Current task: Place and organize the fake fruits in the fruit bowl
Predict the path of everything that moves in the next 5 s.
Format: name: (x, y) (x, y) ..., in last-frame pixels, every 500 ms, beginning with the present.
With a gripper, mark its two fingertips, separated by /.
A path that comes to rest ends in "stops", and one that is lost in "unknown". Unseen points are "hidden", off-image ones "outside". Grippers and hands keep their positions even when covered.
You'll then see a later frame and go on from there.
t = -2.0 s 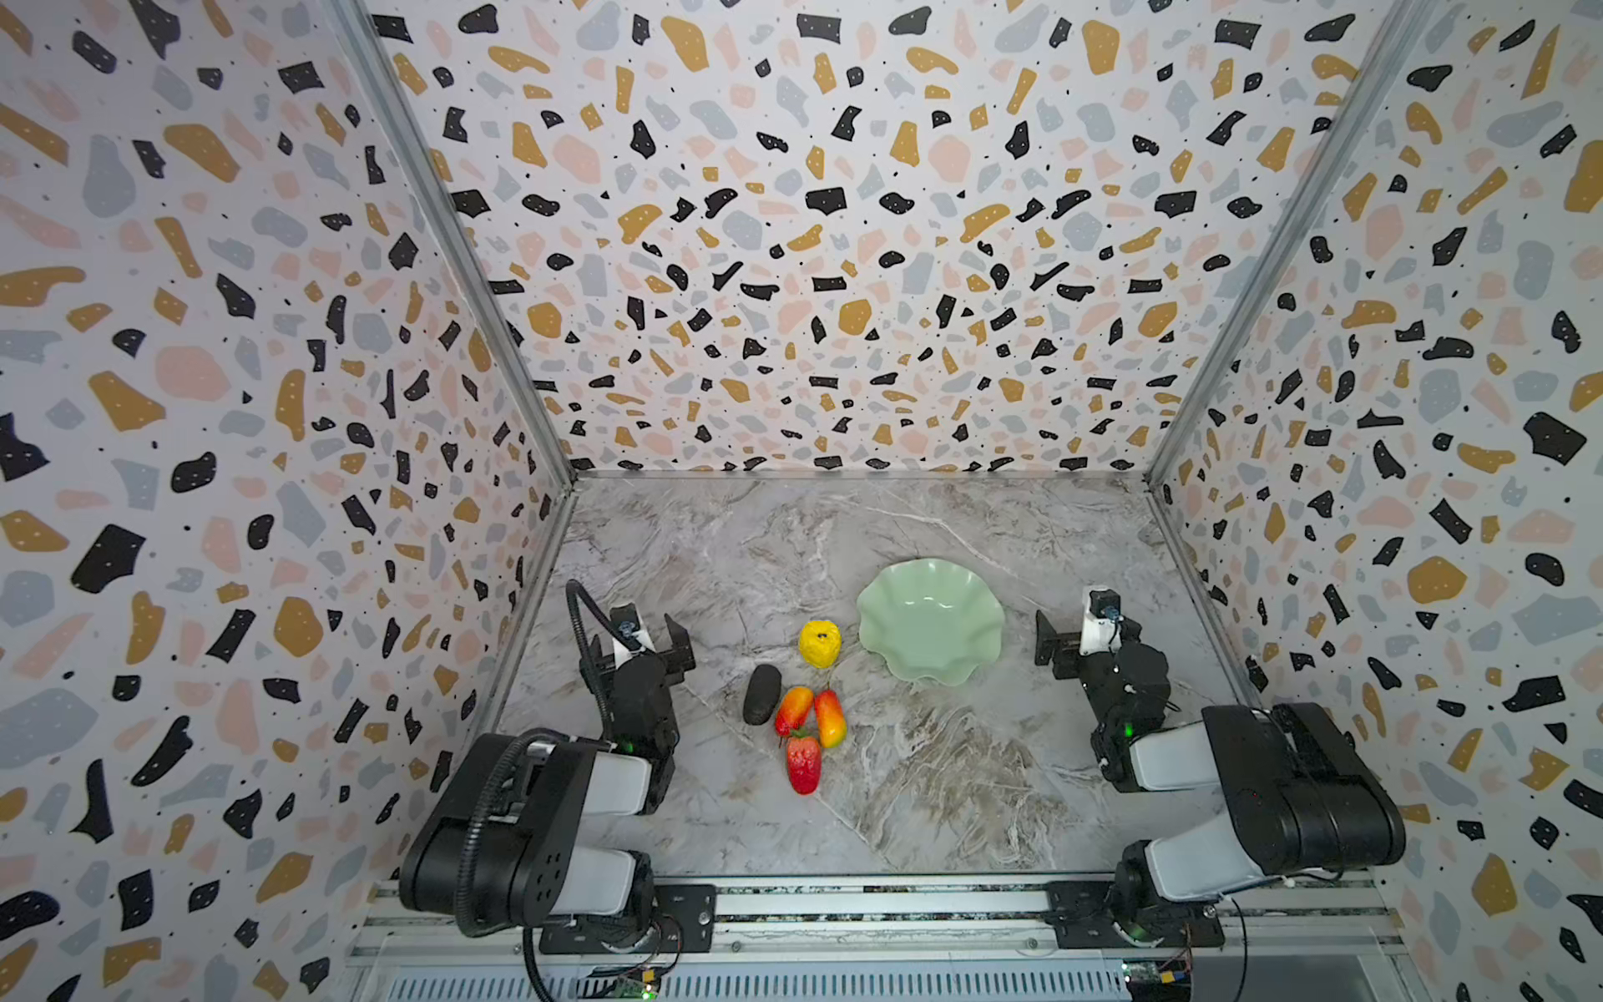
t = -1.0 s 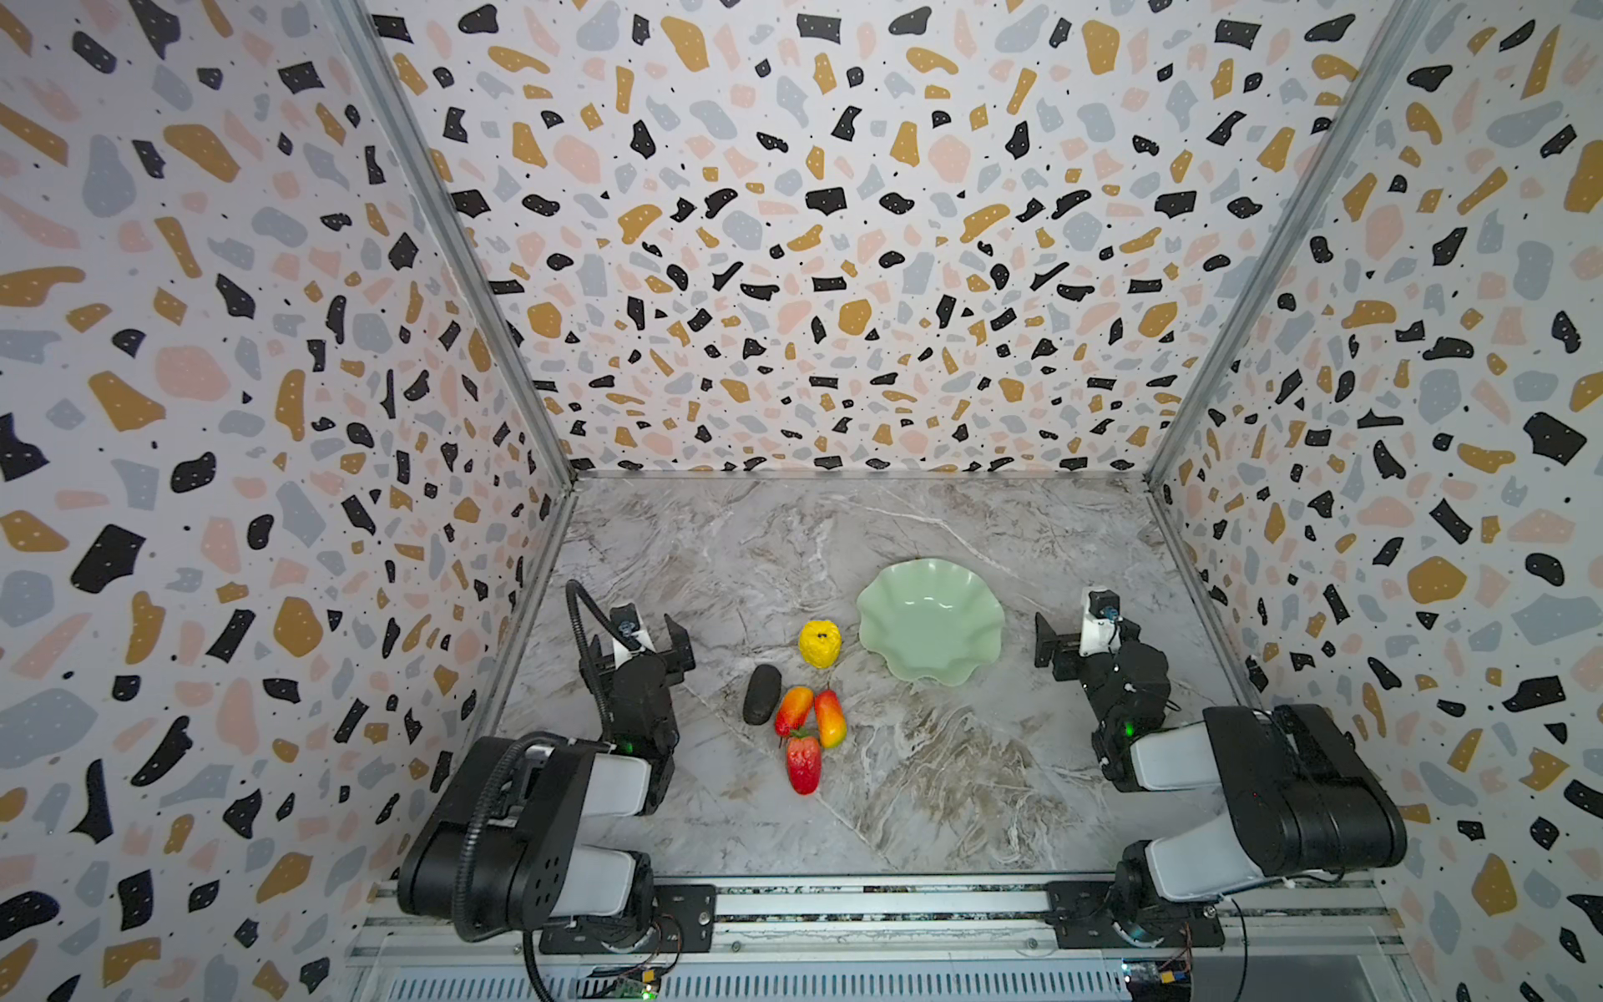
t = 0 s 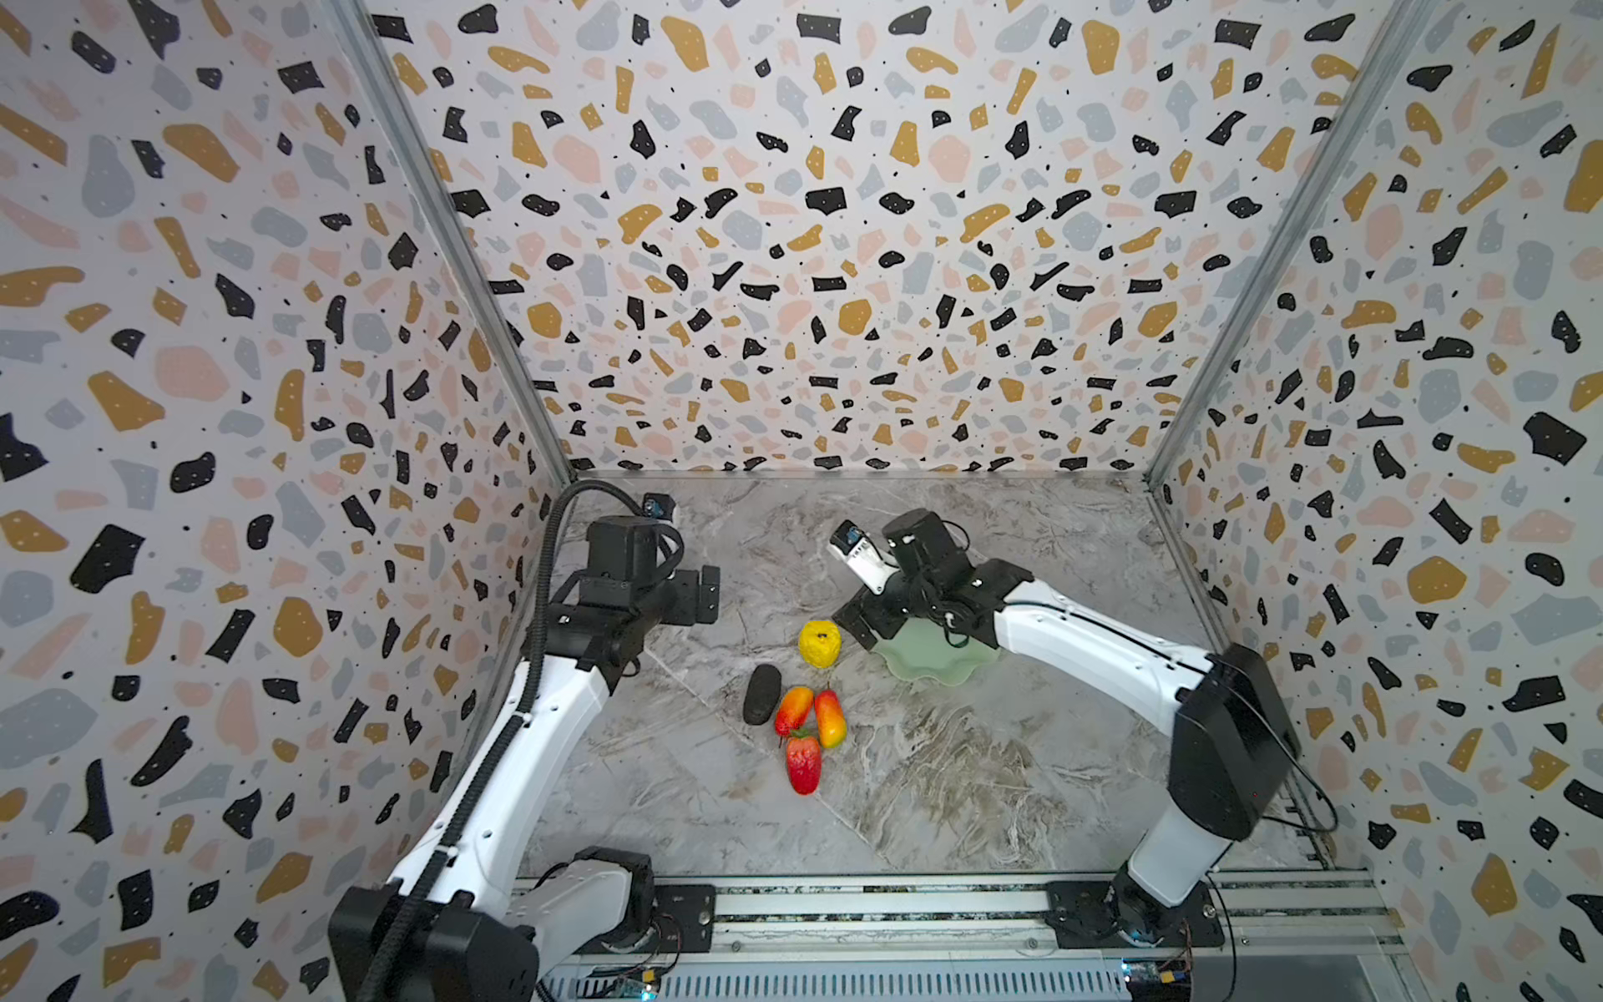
yellow round fruit: (819, 644) (819, 644) (819, 643) (832, 632) (918, 587) (929, 609) (929, 606) hidden (929, 606) stops
right gripper: (837, 619)/(869, 649) (792, 644)/(822, 666) (800, 645)/(828, 665) (818, 627)/(848, 648) (908, 586)/(937, 614) (916, 606)/(941, 631) (894, 609)/(918, 636) (787, 646)/(821, 676) (758, 690)/(787, 719) (741, 691)/(769, 719) (742, 690)/(770, 718)

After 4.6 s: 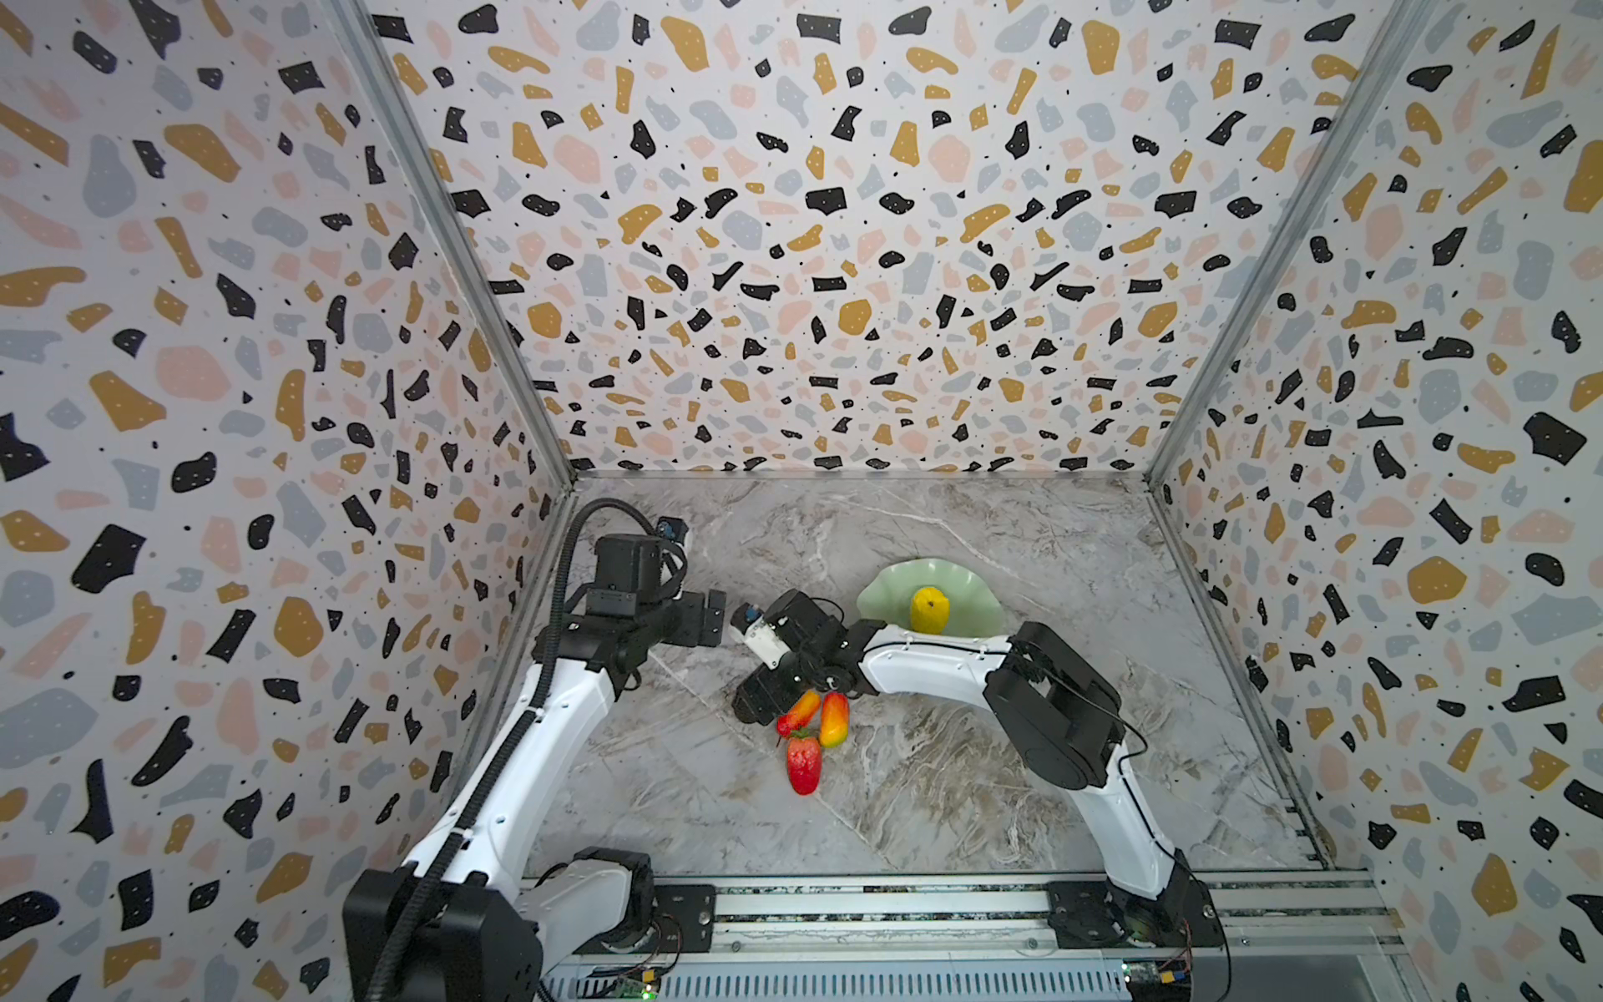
dark avocado: (756, 696) (754, 699) (751, 701) (761, 706) (761, 706) (762, 706) (771, 691) (821, 645) (893, 606) (897, 619) (898, 619)
right gripper: (741, 691)/(769, 719) (743, 690)/(770, 718) (744, 689)/(772, 716) (746, 686)/(774, 711) (745, 689)/(772, 714) (739, 700)/(768, 725) (749, 683)/(780, 708) (800, 634)/(831, 661) (874, 593)/(904, 623) (879, 604)/(909, 634) (878, 604)/(911, 636)

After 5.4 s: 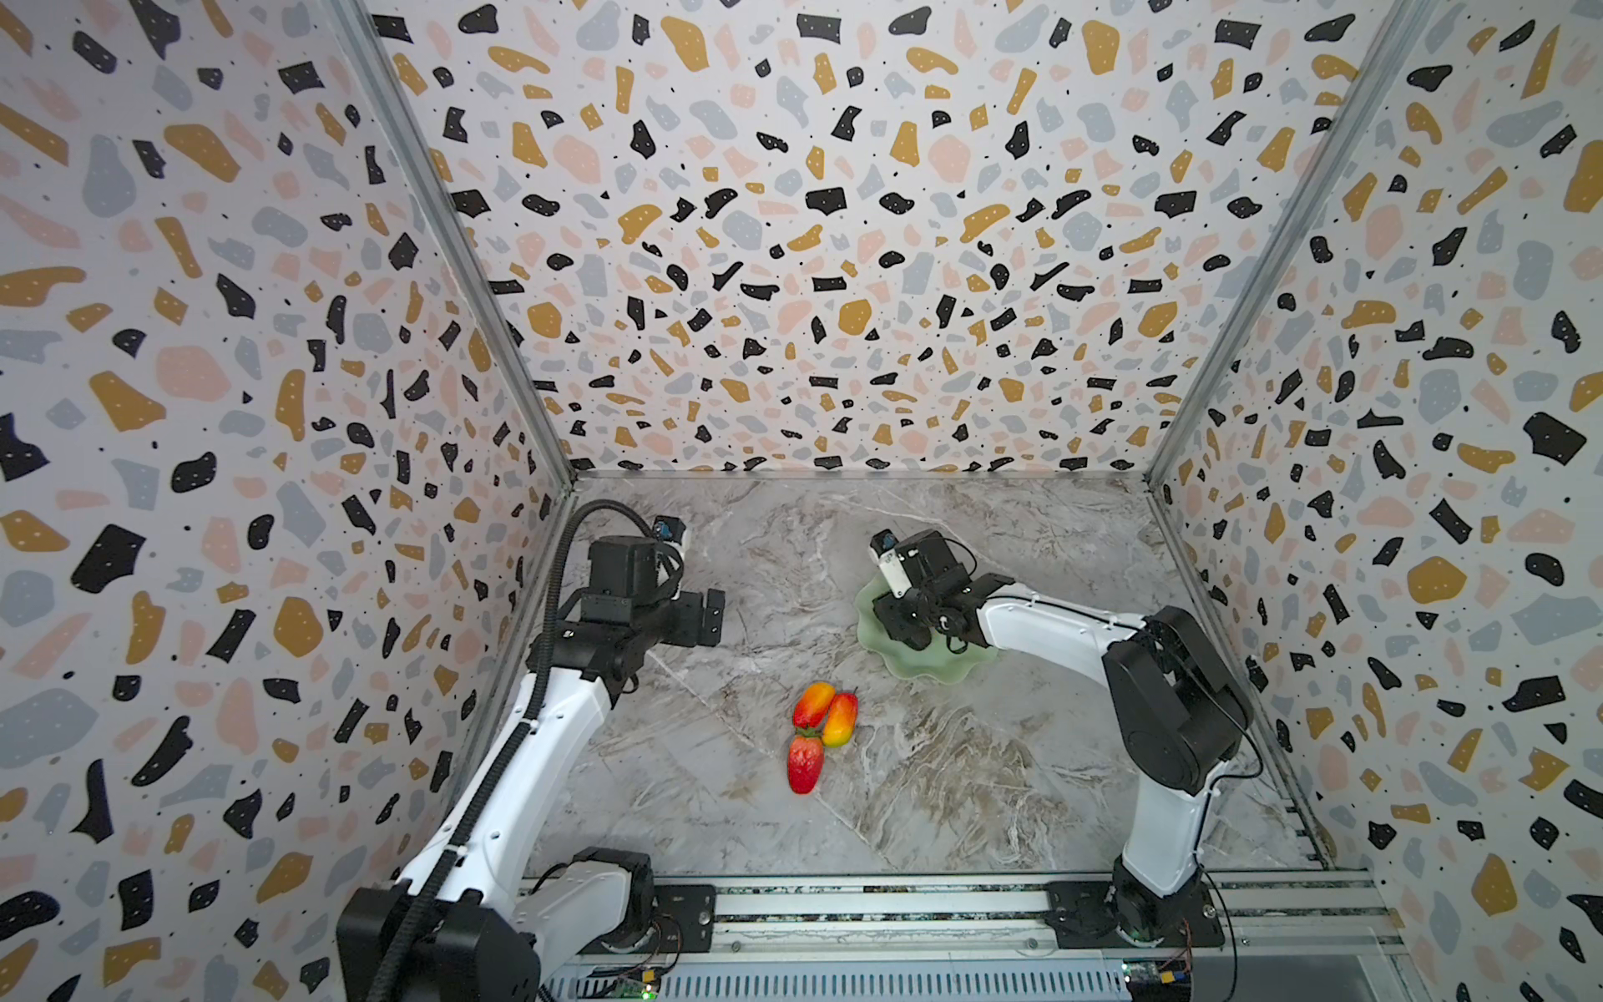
red strawberry: (804, 764) (804, 764) (804, 764) (804, 764) (804, 764) (800, 758) (794, 753) (792, 750) (824, 694) (897, 628) (900, 632)
right gripper: (874, 609)/(919, 649) (837, 624)/(869, 659) (809, 729)/(849, 754) (799, 769)/(839, 789) (801, 769)/(839, 787) (798, 769)/(837, 785) (795, 762)/(837, 777) (794, 757)/(837, 772) (824, 706)/(867, 725) (894, 638)/(928, 663) (895, 637)/(925, 661)

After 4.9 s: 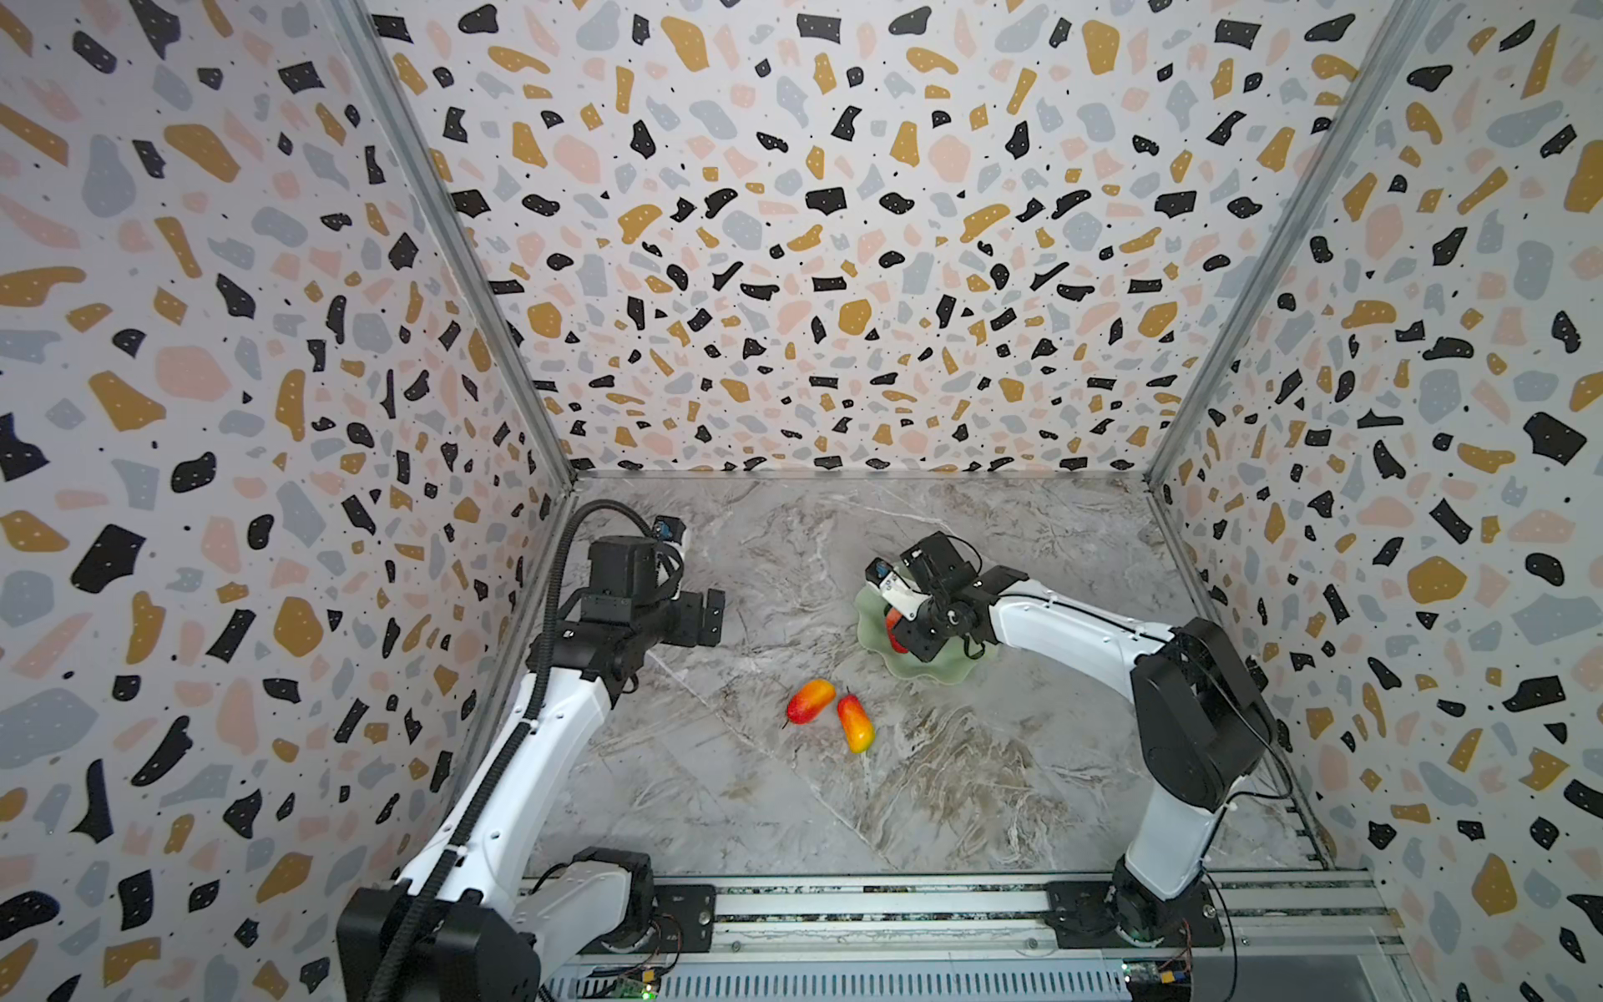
red-orange mango: (809, 701) (809, 701) (809, 701) (807, 700) (805, 699) (803, 687) (811, 661) (905, 572) (908, 575) (909, 587) hidden
right gripper: (899, 639)/(929, 661) (879, 631)/(910, 659) (824, 699)/(867, 719) (814, 707)/(854, 722) (804, 715)/(842, 726) (803, 704)/(839, 716) (811, 676)/(852, 694) (897, 582)/(932, 611) (901, 587)/(934, 613) (902, 585)/(936, 616) (870, 613)/(909, 649)

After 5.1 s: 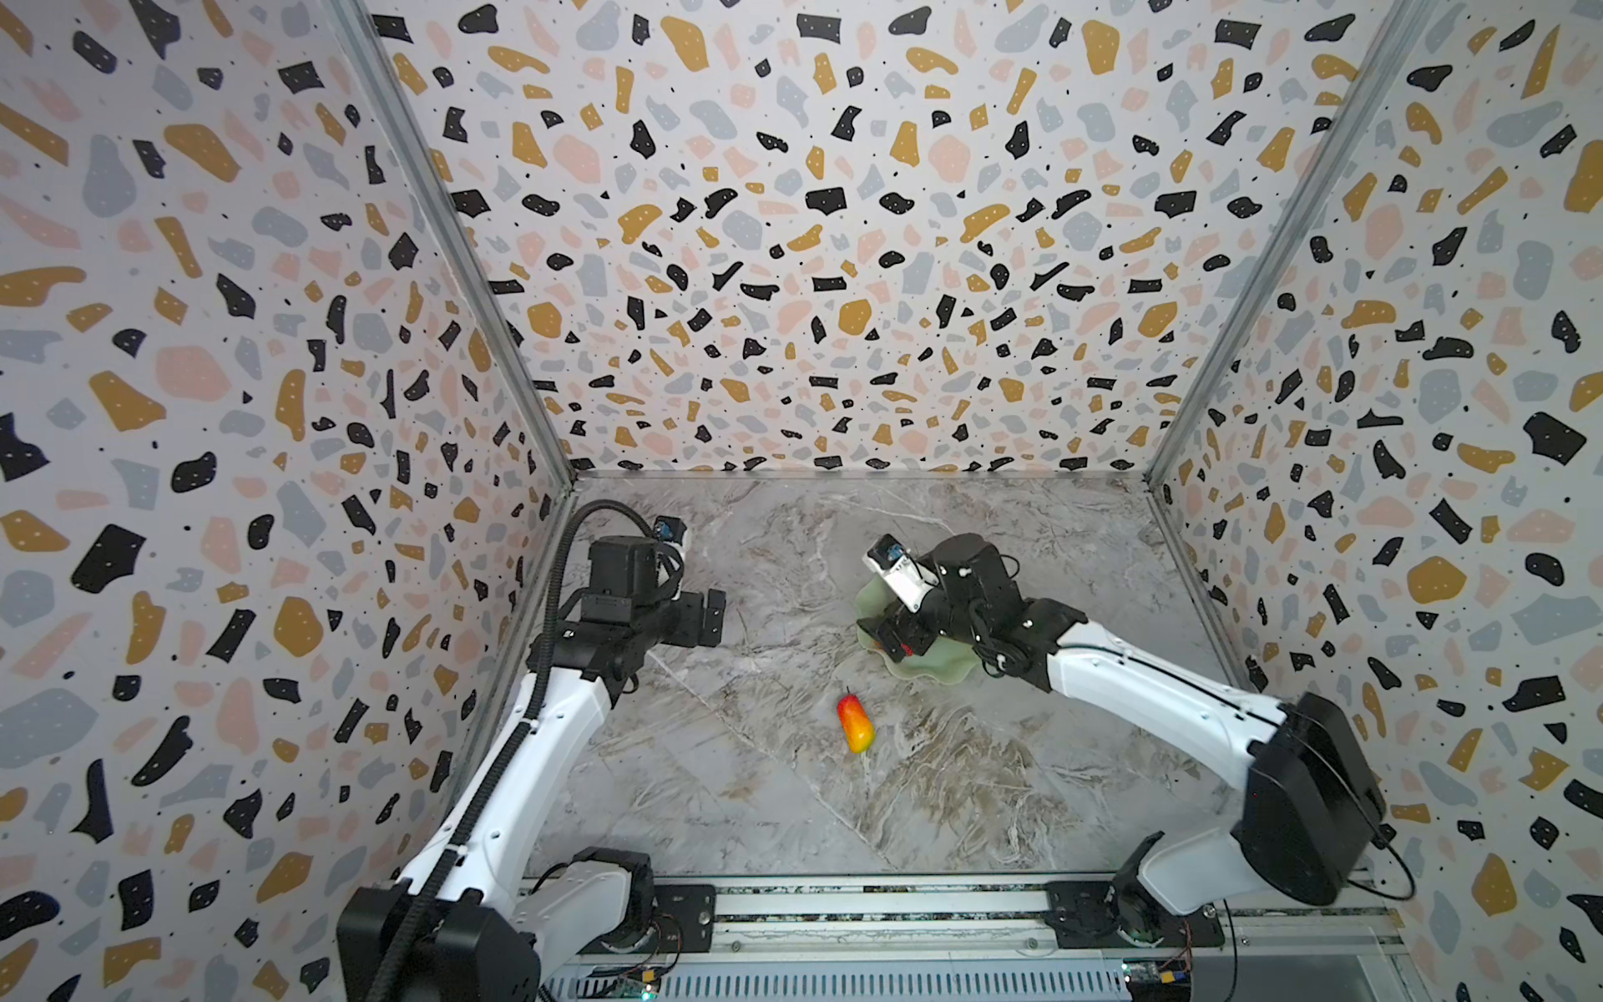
orange-yellow mango: (854, 724) (854, 724) (852, 723) (847, 722) (888, 687) (935, 647) stops
left gripper: (711, 604)/(724, 594) (711, 604)/(724, 594) (711, 604)/(724, 594) (711, 604)/(724, 594) (710, 604)/(723, 594) (709, 604)/(722, 594) (709, 604)/(721, 594) (707, 602)/(721, 592) (702, 599)/(719, 589) (617, 620)/(689, 604) (590, 643)/(659, 622)
right gripper: (859, 624)/(899, 661) (829, 730)/(865, 764) (832, 735)/(861, 768) (838, 728)/(864, 760) (886, 699)/(912, 728) (941, 668)/(968, 691) (950, 664)/(978, 691) (958, 646)/(996, 667) (986, 606)/(1045, 605) (1050, 632)/(1132, 642) (1056, 610)/(1134, 620)

